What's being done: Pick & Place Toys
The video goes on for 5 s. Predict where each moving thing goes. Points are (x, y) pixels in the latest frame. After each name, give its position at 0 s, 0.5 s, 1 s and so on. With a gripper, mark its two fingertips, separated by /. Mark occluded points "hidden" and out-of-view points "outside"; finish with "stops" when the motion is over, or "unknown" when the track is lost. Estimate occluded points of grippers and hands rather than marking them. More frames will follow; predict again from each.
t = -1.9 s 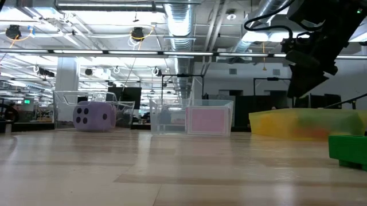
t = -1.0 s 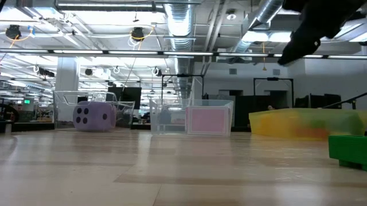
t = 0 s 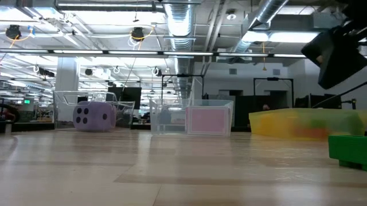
green toy block: (354, 152) (353, 152) (352, 152) (350, 152) (325, 100) (299, 49) (294, 45) (304, 71) (311, 95) (312, 106) (313, 118)
robot's right gripper: (366, 63)/(319, 84) outside/(321, 116) outside/(329, 148) outside/(336, 149) (326, 118)/(306, 115) (287, 32)/(284, 34) (289, 44)/(294, 45) (304, 80)/(311, 79) (303, 94)/(310, 93) (303, 102)/(310, 100) (302, 102)/(310, 100)

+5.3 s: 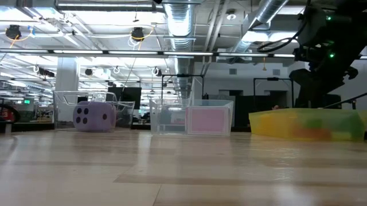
robot's left gripper: outside outside outside outside outside (151, 1)/outside outside outside stops
robot's right gripper: (300, 102)/(310, 99) (296, 99)/(306, 96) (301, 30)/(287, 50) (325, 40)/(296, 68) (322, 5)/(316, 51) outside outside outside outside outside outside

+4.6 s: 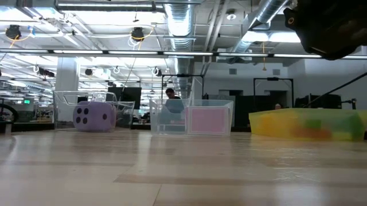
lime toy block: hidden hidden hidden hidden (321, 21) (286, 5) (302, 32) (308, 51) (303, 72) (298, 89) (297, 96)
robot's right gripper: outside outside outside outside (301, 25)/(310, 28) (262, 1)/(270, 5) (287, 36)/(295, 37) (296, 50)/(304, 52) (293, 75)/(301, 77) (293, 90)/(302, 91) (291, 98)/(299, 99)

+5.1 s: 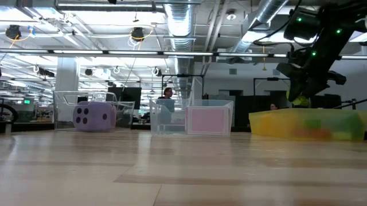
lime toy block: (298, 97) (300, 106) (301, 122) stops
robot's left gripper: outside outside outside outside outside outside outside (156, 4)/outside (156, 1)/outside (147, 6)/outside (114, 24)/(112, 16)
robot's right gripper: (291, 100)/(299, 101) (293, 107)/(301, 107) (291, 106)/(302, 106) (286, 95)/(298, 97) (273, 26)/(273, 39) (281, 49)/(281, 58) (296, 48)/(288, 60) (316, 35)/(297, 48) (305, 40)/(289, 52) (301, 45)/(288, 57) (296, 48)/(285, 59)

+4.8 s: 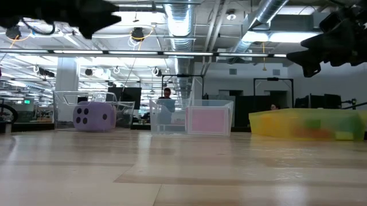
robot's left gripper: (123, 16)/(122, 6) (108, 32)/(103, 25) (106, 48)/(100, 41) (104, 59)/(97, 55) (94, 44)/(83, 39) (98, 45)/(92, 42) (100, 52)/(96, 47) (102, 64)/(97, 61) (102, 73)/(97, 71) stops
robot's right gripper: (299, 46)/(287, 58) (295, 50)/(284, 61) (293, 52)/(284, 62) (293, 52)/(284, 63) (294, 51)/(284, 62) (294, 51)/(284, 62) (290, 54)/(283, 65) stops

